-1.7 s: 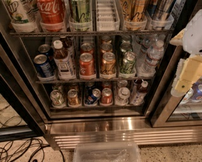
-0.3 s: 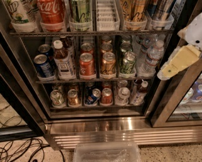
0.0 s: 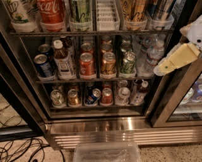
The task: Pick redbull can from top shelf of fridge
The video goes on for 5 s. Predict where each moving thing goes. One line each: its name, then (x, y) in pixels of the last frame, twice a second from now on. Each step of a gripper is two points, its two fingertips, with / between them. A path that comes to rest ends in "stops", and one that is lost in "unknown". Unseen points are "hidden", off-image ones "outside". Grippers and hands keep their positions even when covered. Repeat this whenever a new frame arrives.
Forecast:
robot gripper with yellow fingers: (156, 72)/(180, 31) (149, 68)/(178, 26) (144, 62)/(176, 21) (140, 55)/(174, 17) (137, 53)/(174, 16) (134, 49)/(177, 16) (131, 40)/(181, 13) (134, 37)/(187, 14) (135, 35)/(191, 15) (135, 35)/(190, 14) (131, 34)/(184, 13)

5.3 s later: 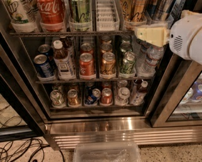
robot gripper with yellow fingers: (136, 31)/(182, 14) (141, 30)/(180, 15) (144, 28)/(178, 16) (145, 25)/(177, 15) (146, 21)/(175, 13) (145, 16)/(175, 9) (147, 12)/(176, 7) (148, 8)/(178, 5) (149, 6)/(178, 3) (152, 6)/(175, 3) (155, 5)/(173, 4)

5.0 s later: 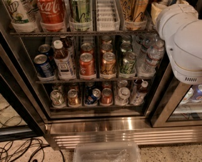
silver and blue Red Bull can: (163, 10) (163, 10) (163, 9) (164, 3) (168, 6) (173, 13) (180, 23) (186, 28) (189, 22) (184, 26) (159, 38)
robot gripper with yellow fingers: (155, 5)/(173, 4) (156, 5)/(173, 4) (156, 5)/(173, 3) (157, 1)/(175, 1) (160, 5)/(178, 3) (165, 11)/(182, 8) (165, 27)/(189, 19) (172, 31)/(194, 20) (176, 25)/(197, 16) (170, 30)/(191, 18) (144, 45)/(165, 28)

